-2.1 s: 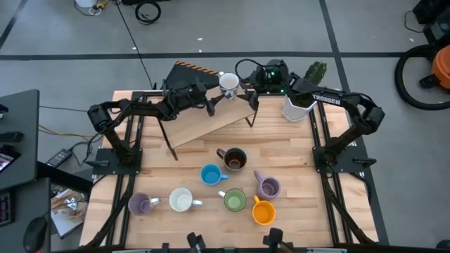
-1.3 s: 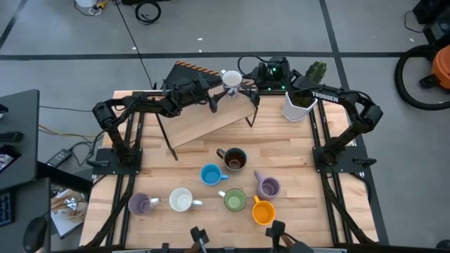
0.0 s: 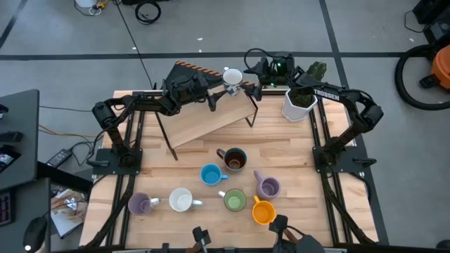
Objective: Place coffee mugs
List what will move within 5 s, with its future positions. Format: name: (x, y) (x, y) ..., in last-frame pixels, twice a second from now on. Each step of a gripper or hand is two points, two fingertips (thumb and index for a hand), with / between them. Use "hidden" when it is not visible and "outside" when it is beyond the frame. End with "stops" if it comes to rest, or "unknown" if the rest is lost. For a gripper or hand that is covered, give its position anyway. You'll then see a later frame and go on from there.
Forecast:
robot's left gripper: (223, 80)/(228, 91) (223, 81)/(228, 91) (223, 80)/(228, 91) (220, 79)/(225, 90) (216, 82)/(221, 93) (210, 102)/(214, 114) (209, 133)/(211, 146) (202, 165)/(201, 178) (199, 166)/(199, 180) (196, 164)/(195, 177) (199, 167)/(196, 180)
robot's right gripper: (240, 86)/(244, 72) (240, 84)/(245, 70) (240, 84)/(244, 70) (243, 87)/(247, 73) (247, 95)/(251, 80) (247, 112)/(252, 95) (244, 137)/(246, 119) (246, 149)/(248, 130) (244, 158)/(244, 140) (250, 155)/(251, 137) (251, 155)/(252, 137)

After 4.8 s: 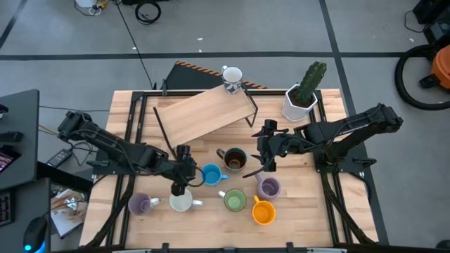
blue mug: (212, 174) (212, 174) (212, 174) (211, 173) (208, 170) (204, 161) (215, 141) (224, 112) (227, 101) stops
robot's left gripper: (197, 165)/(195, 178) (203, 171)/(201, 184) (211, 177)/(210, 188) (211, 179)/(210, 182) (204, 178)/(203, 179) (198, 172)/(198, 173) (212, 144)/(212, 145) (222, 114)/(222, 115) stops
robot's right gripper: (251, 155)/(252, 137) (251, 155)/(252, 137) (251, 155)/(252, 137) (250, 154)/(251, 136) (250, 154)/(251, 136) (252, 146)/(253, 128) (259, 137)/(260, 119) (256, 127)/(258, 109) (247, 128)/(250, 111) (243, 125)/(244, 108) (236, 116)/(240, 105)

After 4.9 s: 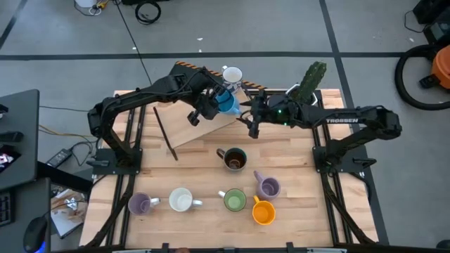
blue mug: (227, 102) (226, 101) (225, 101) (224, 101) (224, 102) (225, 101) (232, 101) (236, 101) (238, 100) stops
robot's left gripper: (221, 111)/(220, 112) (222, 112)/(221, 113) (221, 112)/(220, 113) (221, 111)/(220, 113) (223, 106)/(219, 114) (217, 109)/(215, 117) (210, 115)/(210, 121) (208, 116)/(208, 123) (208, 118)/(208, 125) stops
robot's right gripper: (236, 118)/(240, 105) (234, 114)/(237, 106) (233, 110)/(234, 107) (233, 109)/(234, 107) (233, 110)/(235, 107) (235, 107)/(236, 104) (240, 108)/(242, 105) (245, 106)/(247, 104) (245, 106)/(247, 104) (246, 108)/(249, 105) (243, 111)/(248, 106)

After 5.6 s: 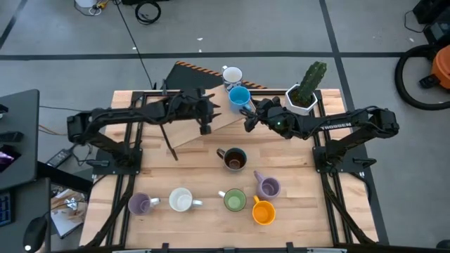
robot's left gripper: (221, 107)/(222, 113) (226, 102)/(227, 108) (228, 99)/(229, 105) (228, 98)/(229, 104) (225, 119)/(225, 126) (223, 144)/(222, 151) (221, 149)/(220, 155) (228, 160)/(226, 166) (236, 165)/(232, 174) (235, 168)/(233, 172) (231, 169)/(230, 170)
robot's right gripper: (244, 107)/(252, 100) (244, 105)/(253, 99) (243, 104)/(251, 98) (242, 106)/(249, 99) (243, 114)/(249, 105) (252, 131)/(255, 120) (253, 132)/(256, 122) (253, 131)/(256, 120) (256, 129)/(260, 118) stops

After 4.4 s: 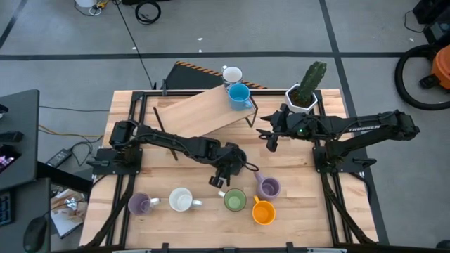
dark grey mug: (234, 159) (234, 157) (229, 146) (224, 130) (217, 112) (212, 95) (210, 88) stops
hand on the left: outside outside outside outside outside (162, 252)/(157, 247) (173, 250)/(159, 240) (177, 249)/(160, 235) (179, 249)/(160, 238) (184, 248)/(161, 238) (185, 248)/(161, 234)
robot's left gripper: (235, 168)/(232, 173) (231, 170)/(230, 172) (222, 152)/(221, 153) (219, 134)/(218, 135) (214, 117)/(213, 118) (208, 105)/(207, 107) (205, 97)/(204, 99) (205, 96)/(204, 98) (206, 97)/(205, 99) (210, 94)/(207, 100) (209, 92)/(206, 99)

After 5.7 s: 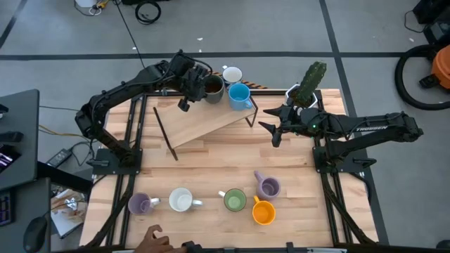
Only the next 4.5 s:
hand on the left: (186, 248)/(161, 230) (169, 243)/(152, 230) (153, 238)/(142, 229) (146, 235)/(139, 228) outside outside outside outside outside outside
robot's left gripper: (210, 91)/(207, 96) (205, 81)/(203, 89) (192, 73)/(193, 78) (198, 78)/(198, 83) (199, 76)/(199, 81) (195, 78)/(196, 84) (202, 106)/(202, 111) (195, 122)/(195, 128) (194, 149)/(193, 155) (193, 161)/(192, 167)
robot's right gripper: (258, 122)/(263, 111) (258, 122)/(263, 111) (258, 122)/(262, 111) (258, 122)/(262, 111) (258, 122)/(262, 111) (252, 130)/(256, 119) (243, 134)/(246, 123) (242, 139)/(245, 128) (232, 158)/(234, 146) (231, 177)/(232, 164)

